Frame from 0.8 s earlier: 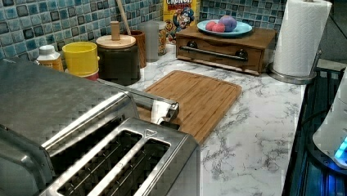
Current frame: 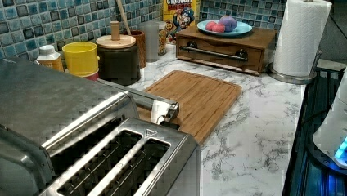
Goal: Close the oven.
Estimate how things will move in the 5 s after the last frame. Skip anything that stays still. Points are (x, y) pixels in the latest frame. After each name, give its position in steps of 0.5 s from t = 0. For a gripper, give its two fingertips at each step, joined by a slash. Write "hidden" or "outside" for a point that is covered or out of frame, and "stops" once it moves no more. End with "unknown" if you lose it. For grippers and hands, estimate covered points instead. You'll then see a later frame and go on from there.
toaster oven door: (124, 110) (124, 110) (124, 110) (124, 110) (124, 110) (124, 110) (124, 110) (124, 110) (124, 110) (119, 106) (112, 99)
black robot gripper: outside outside (159, 52)/(162, 53) (149, 63)/(152, 64) (146, 75)/(149, 77) (143, 85)/(146, 87) (138, 94)/(141, 95) (137, 98)/(140, 99) (139, 100)/(142, 101) (134, 92)/(137, 94) (126, 84)/(129, 85)

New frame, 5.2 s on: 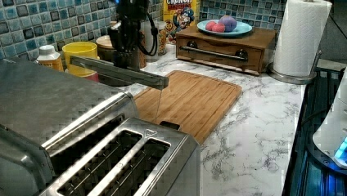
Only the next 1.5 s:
toaster oven door: (109, 97) (97, 94) (93, 95) (93, 95)
black robot gripper: (123, 81)/(126, 82) (100, 77)/(103, 78) (94, 71)/(98, 72) (102, 40)/(105, 41)

